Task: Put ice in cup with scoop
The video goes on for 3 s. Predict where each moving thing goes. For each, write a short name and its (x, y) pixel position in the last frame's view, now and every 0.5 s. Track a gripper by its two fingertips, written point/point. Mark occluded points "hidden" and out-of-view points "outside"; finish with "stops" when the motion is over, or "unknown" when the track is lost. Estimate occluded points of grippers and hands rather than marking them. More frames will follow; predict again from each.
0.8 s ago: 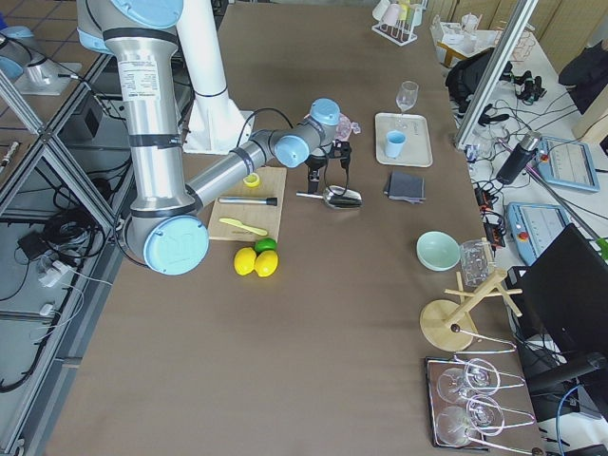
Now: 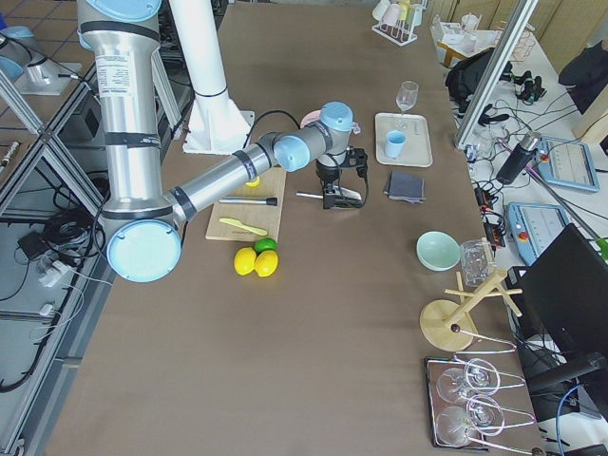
robot's right gripper: (328, 206)/(333, 230) (329, 262)/(336, 292) (311, 315)/(315, 350) (311, 324)/(312, 360) (319, 304)/(317, 339) (320, 298)/(318, 331) (320, 298)/(318, 331)

